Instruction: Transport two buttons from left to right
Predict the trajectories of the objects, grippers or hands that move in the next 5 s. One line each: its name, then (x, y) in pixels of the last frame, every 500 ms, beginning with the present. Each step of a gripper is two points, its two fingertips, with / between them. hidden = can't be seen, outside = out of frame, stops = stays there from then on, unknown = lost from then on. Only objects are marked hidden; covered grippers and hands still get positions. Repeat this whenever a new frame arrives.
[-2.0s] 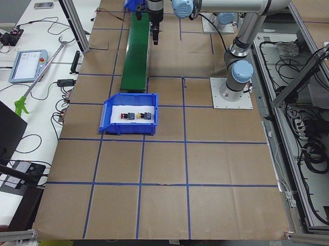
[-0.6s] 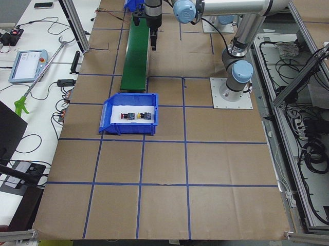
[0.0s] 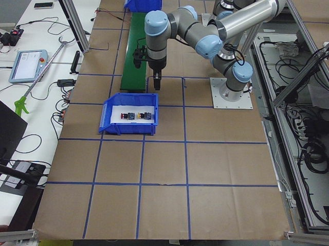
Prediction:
yellow push button: (144, 116) (144, 116) (144, 116) (144, 116) (144, 116) (144, 116) (144, 116) (143, 115) (140, 105) (138, 95) (136, 84)
robot's left gripper: (157, 88)/(158, 74) (155, 98)/(156, 84) (145, 106)/(147, 92) (146, 117)/(147, 104) (146, 122)/(147, 109) (147, 123)/(148, 111) (147, 122)/(148, 113) (145, 120)/(146, 114) (145, 111)/(146, 106) (145, 105)/(146, 99) (139, 85)/(140, 79)

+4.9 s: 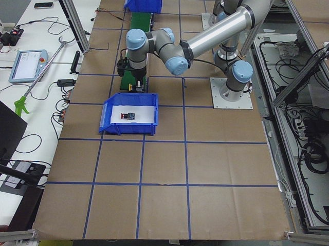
yellow push button: (136, 88) (136, 75) (136, 66) (135, 67) (135, 67) (134, 67) (134, 64) (135, 62) hidden hidden hidden
robot's left gripper: (141, 93)/(141, 87) (140, 72)/(141, 67) (138, 72)/(139, 67) (136, 73)/(137, 69) (136, 74)/(137, 65) (135, 63)/(137, 52) (133, 70)/(134, 58) (132, 93)/(133, 80) (131, 109)/(132, 95) (129, 115)/(130, 102) (128, 121)/(129, 109)

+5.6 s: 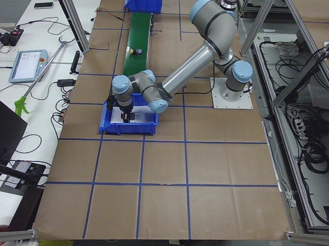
yellow push button: (136, 52) (136, 50) (136, 49) hidden hidden (137, 40) hidden hidden hidden hidden hidden
red push button: (127, 116) (127, 116) (127, 110) (132, 95) (133, 82) (133, 68) (134, 65) (135, 70) (134, 72) (133, 74) (132, 74)
robot's left gripper: (129, 123)/(130, 112) (128, 119)/(129, 114) (129, 111)/(130, 105) (134, 99)/(134, 93) (133, 82)/(134, 76) (134, 67)/(136, 62) (136, 68)/(137, 63) (136, 73)/(137, 68) (135, 78)/(136, 73) (133, 79)/(134, 74) (133, 71)/(135, 61)

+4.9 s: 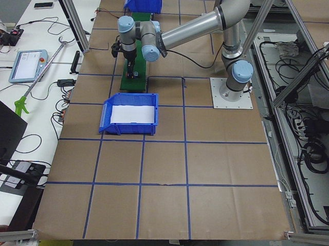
yellow push button: hidden (139, 29) (139, 28) (139, 27) (139, 25) (139, 22) (140, 21) hidden hidden hidden hidden
red push button: (132, 75) (132, 72) (133, 70) (133, 68) (133, 66) (133, 63) (134, 60) (134, 58) (135, 55) (135, 53) (135, 51)
robot's left gripper: (132, 75)/(134, 66) (141, 60)/(142, 49) (155, 46)/(155, 35) (159, 45)/(160, 34) stops
robot's right gripper: outside outside (143, 3)/outside (140, 15)/(141, 10) (139, 22)/(140, 17) (139, 26)/(141, 20) (140, 24)/(141, 20) (141, 8)/(141, 5) outside outside outside

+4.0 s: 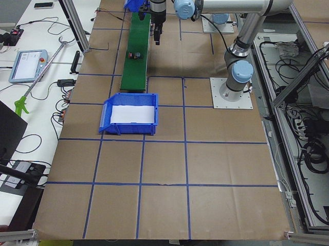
red push button: (135, 55) (135, 53) (135, 51) (135, 49) (136, 47) (136, 44) (136, 42) (137, 40) (137, 37) (137, 36) (138, 34)
robot's right gripper: outside outside outside (153, 1)/outside (153, 3)/outside outside outside outside outside (145, 3)/outside (145, 7)/(148, 2)

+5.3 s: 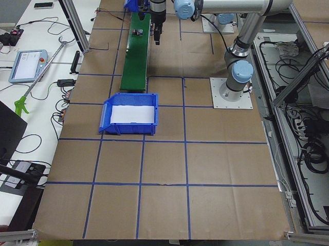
robot's right gripper: (141, 11)/(143, 6) (138, 21)/(140, 15) (137, 27)/(139, 21) (140, 31)/(141, 25) (141, 26)/(142, 23) (141, 0)/outside outside outside outside (143, 2)/outside (142, 3)/(142, 1)

